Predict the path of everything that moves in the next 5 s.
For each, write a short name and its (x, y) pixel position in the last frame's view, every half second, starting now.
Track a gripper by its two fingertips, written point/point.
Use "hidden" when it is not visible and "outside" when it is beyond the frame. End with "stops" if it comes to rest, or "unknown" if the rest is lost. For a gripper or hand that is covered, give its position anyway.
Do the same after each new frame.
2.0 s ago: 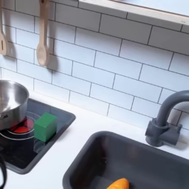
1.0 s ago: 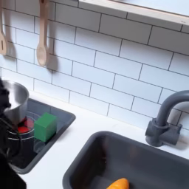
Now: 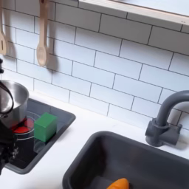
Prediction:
gripper: outside outside/(6, 149) outside/(15, 136) outside/(23, 125) (8, 111)/(35, 118) (19, 107)/(44, 114) (29, 108)/(53, 116) (31, 112)/(54, 119) (35, 115)/(57, 122) (37, 122)/(59, 129) (37, 126)/(59, 134)

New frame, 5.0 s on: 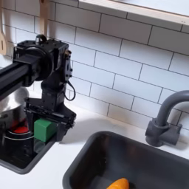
green block: (45, 127) (46, 129) (47, 129) (46, 122) (37, 109) (29, 98) hidden hidden hidden hidden hidden
gripper: (37, 126)/(59, 134) (43, 127)/(55, 131) (44, 128)/(55, 131) (44, 122)/(55, 126) (38, 109)/(50, 113) (26, 94)/(39, 98) (12, 77)/(25, 80) outside/(10, 75) outside outside/(0, 81) outside/(2, 82)

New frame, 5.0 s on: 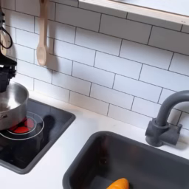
steel pot: (4, 105) (4, 105) (4, 105) (4, 105) (4, 105) (4, 105) (4, 105) (4, 105) (4, 105) (4, 108) (8, 112)
gripper: outside/(2, 82) outside outside outside/(3, 93) outside/(14, 95) (1, 90)/(24, 97) (10, 97)/(32, 105) (13, 108)/(34, 115) (19, 112)/(30, 116) (25, 116)/(25, 116) (32, 120)/(32, 120)

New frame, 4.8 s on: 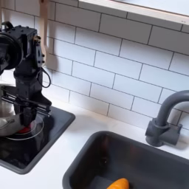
green block: hidden (1, 115) (2, 117) (6, 118) (8, 119) stops
steel pot: (6, 110) (11, 115) (14, 118) (19, 119) (23, 120) (25, 120) stops
gripper: (28, 118)/(29, 118) (36, 124)/(36, 124) (40, 128)/(41, 128) (47, 131)/(47, 131) (50, 131)/(50, 132) (48, 126)/(59, 130) (45, 109)/(67, 118) (55, 103)/(76, 113) (72, 110)/(93, 122) (83, 130)/(106, 143) (88, 147)/(112, 159)

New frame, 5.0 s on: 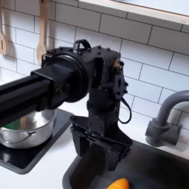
orange toy carrot: (118, 187) (118, 187) (118, 187) (118, 187) (118, 187) (121, 188) (116, 187) (115, 183) (113, 178) (111, 174) (98, 162)
gripper: (88, 147)/(112, 159) (94, 165)/(121, 177) (100, 174)/(127, 184) (102, 183)/outside (104, 187)/outside (108, 187)/outside (106, 184)/outside (106, 185)/outside (106, 181)/(122, 187) (107, 166)/(124, 172) (99, 150)/(117, 156)

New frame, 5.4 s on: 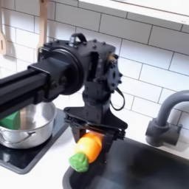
orange toy carrot: (87, 150) (72, 134) (57, 118) (46, 104) (35, 95) (30, 99) (28, 115) (28, 122) stops
gripper: (87, 139)/(105, 144) (69, 123)/(87, 127) (58, 108)/(76, 112) (46, 94)/(64, 96) (35, 85)/(52, 88) (28, 88)/(45, 90) (24, 96)/(44, 100) (20, 96)/(45, 100) (18, 96)/(42, 100) (11, 96)/(36, 100) (9, 101)/(34, 105)

